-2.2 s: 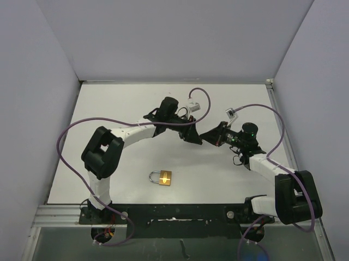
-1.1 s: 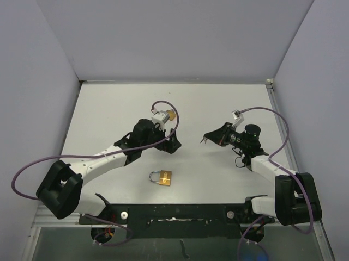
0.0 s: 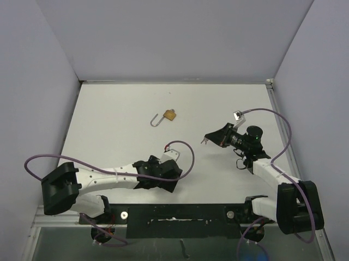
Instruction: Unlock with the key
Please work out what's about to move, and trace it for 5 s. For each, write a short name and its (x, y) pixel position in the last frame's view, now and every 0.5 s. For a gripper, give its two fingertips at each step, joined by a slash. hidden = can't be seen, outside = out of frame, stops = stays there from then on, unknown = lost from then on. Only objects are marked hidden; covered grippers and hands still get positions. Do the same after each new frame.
robot's left gripper: (153, 175)/(171, 184) (157, 173)/(175, 179) (158, 175)/(174, 180) (160, 177)/(170, 180) (161, 174)/(170, 175) (162, 154)/(171, 154) (164, 149)/(180, 149) (165, 143)/(183, 145) (156, 142)/(171, 146) (160, 143)/(175, 147) (160, 149)/(175, 154)

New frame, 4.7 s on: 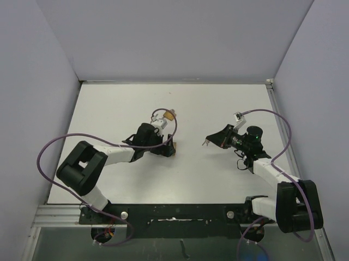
large brass padlock: (168, 148) (168, 148) (168, 148) (168, 149) (168, 150) (168, 150) (168, 150) (168, 150) (169, 150) (170, 150) (173, 154)
robot's left gripper: (161, 147)/(175, 152) (162, 151)/(176, 156) (163, 153)/(178, 158) (164, 136)/(179, 146) (162, 135)/(175, 145) (164, 139)/(176, 150) (164, 142)/(176, 153) (165, 143)/(177, 155) (166, 144)/(176, 153) (166, 145)/(177, 153) (172, 150)/(181, 159)

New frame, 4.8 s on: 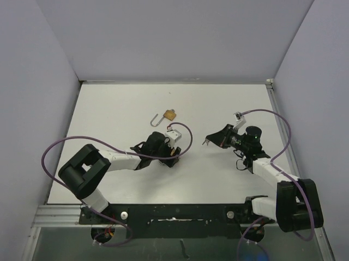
large brass padlock: (170, 156) (180, 152) (181, 153) (182, 152) (182, 151) (182, 151) (183, 150) (183, 150) (183, 150) (183, 148) (184, 146)
small silver keys: (206, 142) (199, 142) (197, 139) (196, 140) (197, 142) (196, 143) (194, 144) (194, 145) (193, 144) (193, 143) (194, 141)
robot's left gripper: (168, 151)/(178, 159) (177, 146)/(186, 155) (179, 146)/(188, 156) (181, 145)/(190, 155) (180, 143)/(189, 154) (180, 143)/(189, 154) (181, 143)/(190, 153) (181, 143)/(190, 154) (181, 142)/(190, 153) (181, 140)/(190, 151) (181, 138)/(191, 149)
robot's right gripper: (207, 137)/(207, 137) (200, 137)/(201, 137) (199, 134)/(200, 134) (197, 136)/(198, 136) (199, 137)/(200, 137) (198, 138)/(199, 138) (196, 139)/(197, 139) stops

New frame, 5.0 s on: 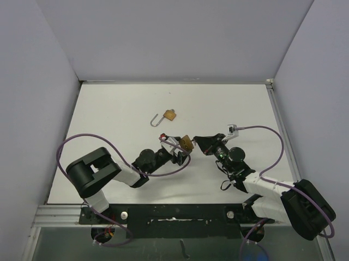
large brass padlock: (184, 146) (184, 145) (183, 144) (182, 144) (181, 141) (182, 139) (182, 138) (182, 139) (181, 139) (183, 136) (184, 135)
small silver keys: (194, 141) (193, 140) (192, 138) (190, 138) (189, 136) (189, 134) (189, 133) (189, 133) (188, 133) (189, 130) (191, 129)
robot's left gripper: (181, 138)/(191, 149) (182, 137)/(192, 148) (180, 136)/(190, 146) (179, 136)/(189, 146) (177, 133)/(188, 144) (178, 131)/(189, 141) (179, 130)/(190, 140) (179, 131)/(189, 141) (178, 131)/(188, 141) (182, 128)/(191, 138) (184, 127)/(193, 137)
robot's right gripper: (195, 137)/(196, 137) (195, 136)/(195, 136) (193, 135)/(194, 135) (191, 135)/(192, 135) (190, 132)/(190, 132) (191, 130)/(191, 130) (190, 129)/(191, 129) (189, 130)/(190, 130) (188, 130)/(189, 130) (189, 127)/(190, 127) (191, 127)/(192, 127)

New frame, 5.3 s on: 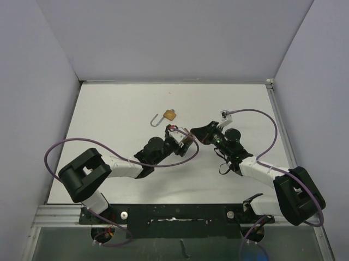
large brass padlock: (185, 138) hidden (189, 141) (188, 145) (189, 144) (183, 155) (178, 161) stops
small silver keys: (191, 133) hidden hidden (195, 139) (196, 138) hidden (190, 156) stops
robot's left gripper: (183, 131)/(192, 140) (184, 134)/(193, 143) (194, 134)/(202, 143) (199, 139)/(200, 140) (199, 137)/(200, 138) (193, 123)/(195, 124) (187, 121)/(189, 122) (168, 130)/(174, 132) (159, 139)/(166, 142) (157, 145)/(164, 148) (149, 147)/(160, 150)
robot's right gripper: (191, 130)/(192, 130) (192, 134)/(193, 134) (193, 136)/(194, 137) (195, 136)/(196, 136) (196, 134)/(196, 134) (193, 149)/(194, 150) (192, 154)/(192, 154) (189, 153)/(191, 154) (187, 150)/(193, 152) (191, 146)/(198, 148) (182, 149)/(194, 144)

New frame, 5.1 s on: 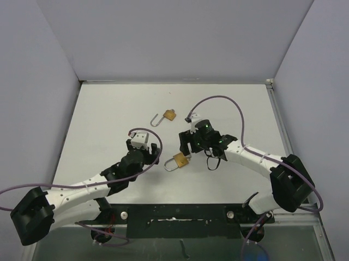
large brass padlock: (178, 162) (178, 162) (178, 162) (178, 162) (178, 162) (179, 161) (181, 157) (183, 154) (183, 152) (183, 152) (184, 150)
robot's left gripper: (144, 146)/(159, 148) (136, 149)/(155, 152) (135, 149)/(154, 151) (134, 149)/(153, 151) (135, 150)/(154, 152) (137, 152)/(156, 155) (145, 154)/(162, 159) (156, 155)/(173, 160) (160, 151)/(177, 157) (158, 145)/(175, 151) (157, 140)/(174, 147)
robot's right gripper: (181, 149)/(193, 143) (176, 158)/(188, 150) (174, 161)/(186, 152) (175, 163)/(186, 154) (176, 162)/(184, 156) (177, 161)/(186, 155) (181, 154)/(190, 149) (181, 153)/(190, 148) (180, 151)/(189, 146) (181, 152)/(189, 147) (183, 148)/(192, 144)

